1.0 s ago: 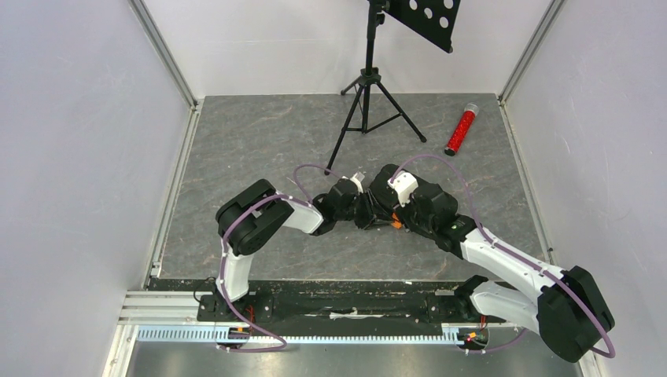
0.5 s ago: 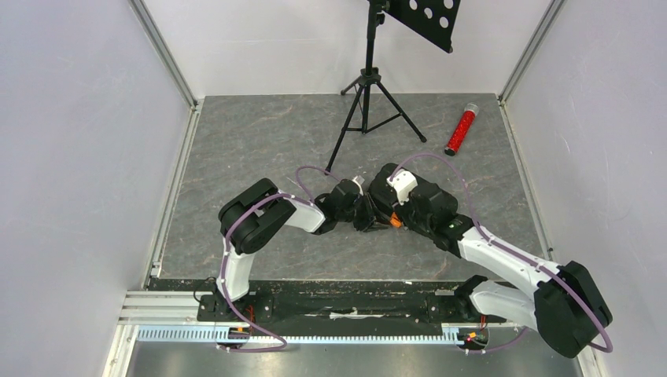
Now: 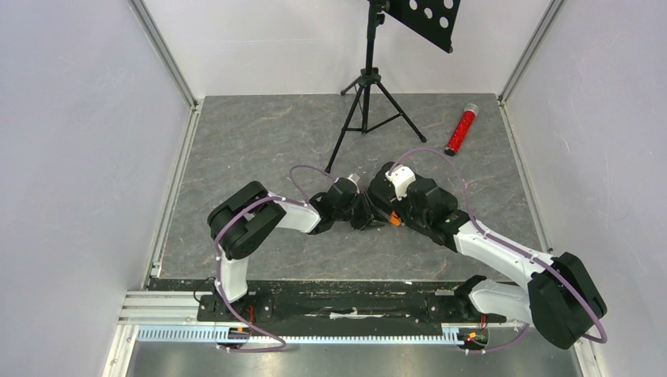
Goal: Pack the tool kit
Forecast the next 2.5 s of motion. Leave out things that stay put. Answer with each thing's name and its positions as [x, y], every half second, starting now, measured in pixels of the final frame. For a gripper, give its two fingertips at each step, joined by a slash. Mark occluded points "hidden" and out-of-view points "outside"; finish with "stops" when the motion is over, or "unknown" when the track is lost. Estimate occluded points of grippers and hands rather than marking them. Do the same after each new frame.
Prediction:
robot's left gripper: [385, 223]/[387, 222] [396, 225]/[396, 225] [399, 222]/[399, 222] [389, 216]/[390, 216] [309, 173]/[326, 166] [210, 186]/[239, 179]
robot's right gripper: [395, 210]/[404, 204] [393, 209]/[401, 203] [390, 206]/[398, 201] [406, 192]/[416, 187] [434, 181]/[467, 176] [471, 191]/[508, 196]

